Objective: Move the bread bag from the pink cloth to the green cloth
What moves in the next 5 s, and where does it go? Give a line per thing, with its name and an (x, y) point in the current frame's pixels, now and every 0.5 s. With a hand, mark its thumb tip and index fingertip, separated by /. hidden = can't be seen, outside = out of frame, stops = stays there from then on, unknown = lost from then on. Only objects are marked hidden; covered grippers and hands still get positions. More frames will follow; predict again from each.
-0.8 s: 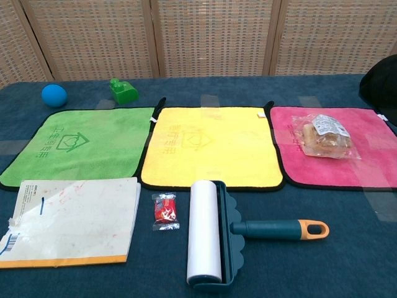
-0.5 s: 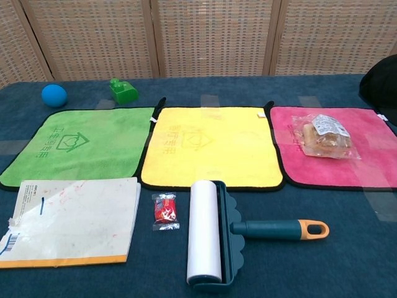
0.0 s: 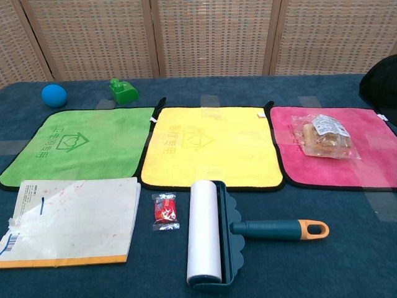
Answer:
bread in clear plastic bag: (325, 137) (325, 137) (322, 136) (287, 134) (258, 133) (233, 132) (210, 131) (203, 130) (209, 131) stops
right robot hand: outside (396, 129)/(370, 109) (355, 137)/(331, 124) (313, 134)/(290, 122) (277, 131)/(256, 120) (246, 129)/(228, 118) (218, 126)/(203, 117) (208, 118)/(196, 102) (298, 109)/(269, 56) outside outside
left robot hand: outside outside outside outside outside outside outside outside outside (110, 97)/(153, 54) (173, 87)/(207, 85)

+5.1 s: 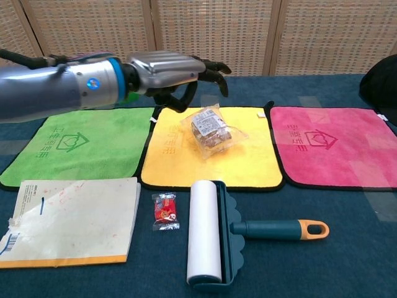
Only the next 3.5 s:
bread in clear plastic bag: (212, 131) (212, 131) (206, 129) (168, 129) (133, 130) (102, 132) (71, 135) (61, 135)
left robot hand: (194, 83)/(226, 96) (232, 109)/(251, 123) (228, 115)/(233, 139) (185, 111)/(188, 135) (147, 110)/(149, 132) (113, 110)/(115, 131) (79, 110)/(82, 131) (74, 106)/(92, 94)

